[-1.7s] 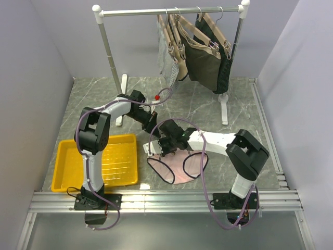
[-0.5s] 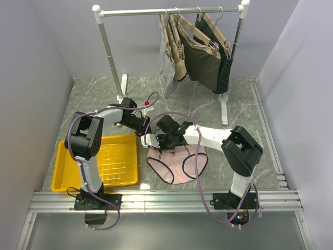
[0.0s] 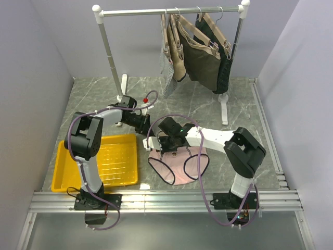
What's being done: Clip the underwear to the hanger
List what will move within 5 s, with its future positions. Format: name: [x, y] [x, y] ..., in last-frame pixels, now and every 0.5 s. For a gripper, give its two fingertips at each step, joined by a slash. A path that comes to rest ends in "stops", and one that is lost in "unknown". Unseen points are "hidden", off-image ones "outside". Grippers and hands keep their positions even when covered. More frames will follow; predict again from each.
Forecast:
beige clip hanger: hidden hidden [181, 131] [181, 134] [182, 135] [183, 135] [182, 139] hidden hidden hidden hidden
robot's left gripper: [155, 137]/[155, 137] [155, 131]/[155, 131] [159, 133]/[159, 133] [159, 138]/[159, 138] [161, 134]/[161, 134] [161, 136]/[161, 136] [160, 140]/[160, 140] [160, 141]/[160, 141] [160, 141]/[160, 141] [159, 143]/[159, 143] [159, 143]/[158, 145]

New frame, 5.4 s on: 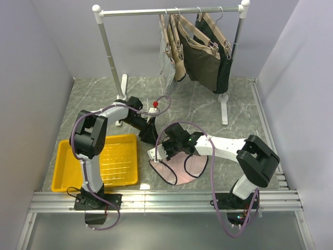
robot's left gripper: [159, 139]/[158, 145] [150, 129]/[152, 134] [151, 127]/[154, 134] [173, 131]/[176, 136] [188, 135]/[190, 139] [187, 138]/[188, 142] [185, 138]/[187, 141] [186, 135]/[187, 139] [185, 136]/[186, 139] [184, 135]/[186, 139] [177, 123]/[181, 132]
robot's right gripper: [164, 148]/[164, 148] [165, 149]/[163, 144] [169, 140]/[170, 130] [200, 139]/[207, 133] [216, 131]/[221, 126] [212, 131]/[217, 127] [211, 130]/[214, 130] [209, 127]/[210, 128] [206, 129]/[207, 130] [204, 129]/[204, 129] [200, 130]/[200, 130]

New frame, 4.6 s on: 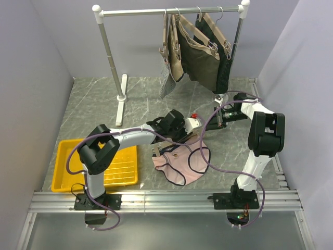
pink underwear with dark trim: [182, 160] [181, 160] [180, 159] [178, 159] [177, 160] [176, 153] stops
beige clip hanger: [176, 142] [175, 142] [173, 142] [172, 144] [172, 144] [171, 137] [170, 137] [170, 137] [171, 137] stops
robot's left gripper: [184, 135]/[185, 139] [178, 122]/[182, 132] [184, 127]/[187, 135] [181, 128]/[183, 133] [178, 129]/[180, 137] [190, 125]/[190, 134] [192, 128]/[192, 137] [192, 130]/[193, 138] [193, 130]/[193, 136] [195, 130]/[195, 135] [196, 130]/[196, 135]
robot's right gripper: [204, 129]/[204, 129] [199, 130]/[199, 130] [198, 128]/[198, 128] [199, 132]/[199, 132] stops

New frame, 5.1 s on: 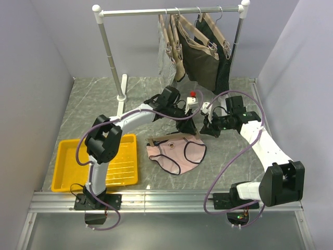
pink underwear with dark trim: [177, 153] [177, 153] [177, 156] [175, 156] [175, 155] [175, 155] [175, 155] [175, 155] [173, 159] stops
robot's left gripper: [196, 130]/[196, 135] [196, 131]/[196, 134] [197, 136]/[197, 138] [193, 130]/[193, 132] [189, 124]/[190, 125] stops
robot's right gripper: [200, 132]/[200, 132] [200, 132]/[200, 132] [203, 134]/[206, 127] [201, 139]/[205, 137] [190, 132]/[195, 132] [191, 133]/[191, 133] [194, 143]/[195, 143] [190, 130]/[194, 131] [194, 146]/[194, 146] [192, 133]/[197, 134] [188, 138]/[193, 139]

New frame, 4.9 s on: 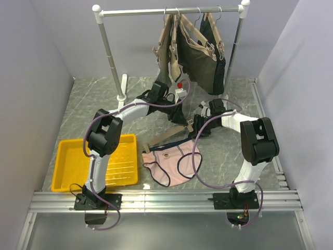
beige clip hanger: [167, 134] [165, 135] [164, 135] [162, 137] [162, 139] stops
robot's left gripper: [187, 123]/[188, 124] [185, 124]/[186, 125] [184, 123]/[184, 124] [183, 126]/[183, 127] [184, 130]/[184, 132] stops
robot's right gripper: [188, 136]/[193, 137] [189, 140]/[189, 140] [190, 136]/[190, 136] [194, 135]/[196, 134] [192, 124]/[193, 123] [188, 127]/[190, 126] [188, 129]/[188, 129] [187, 130]/[187, 130] [187, 130]/[187, 130] [188, 130]/[190, 129] [193, 135]/[197, 135]

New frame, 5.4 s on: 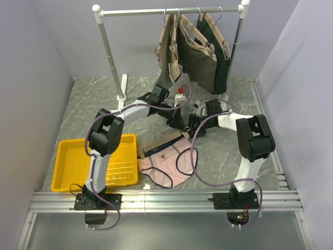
pink underwear with dark trim: [169, 162] [169, 162] [169, 164] [169, 163] [169, 162] [170, 162] [171, 161] [172, 161] [175, 159] [178, 158] [180, 158]
beige clip hanger: [162, 141] [162, 141] [162, 139] [161, 138] [161, 138] [161, 139] [162, 140] [164, 141] [167, 140] [171, 139] [174, 139]
robot's left gripper: [186, 130]/[186, 130] [186, 130]/[186, 130] [185, 128]/[185, 128] [183, 126]/[183, 126] [183, 125]/[183, 126] [182, 126]/[182, 126] [184, 130]/[184, 130] [186, 132]/[186, 132] [187, 130]/[187, 134] [180, 117]/[183, 124] [164, 112]/[169, 119]
robot's right gripper: [183, 136]/[188, 137] [180, 135]/[183, 135] [183, 141]/[183, 141] [187, 138]/[187, 138] [188, 137]/[188, 137] [188, 136]/[188, 136] [188, 135]/[188, 135] [189, 133]/[189, 133] [191, 131]/[191, 131] [198, 132]/[198, 132] [201, 135]/[201, 135]

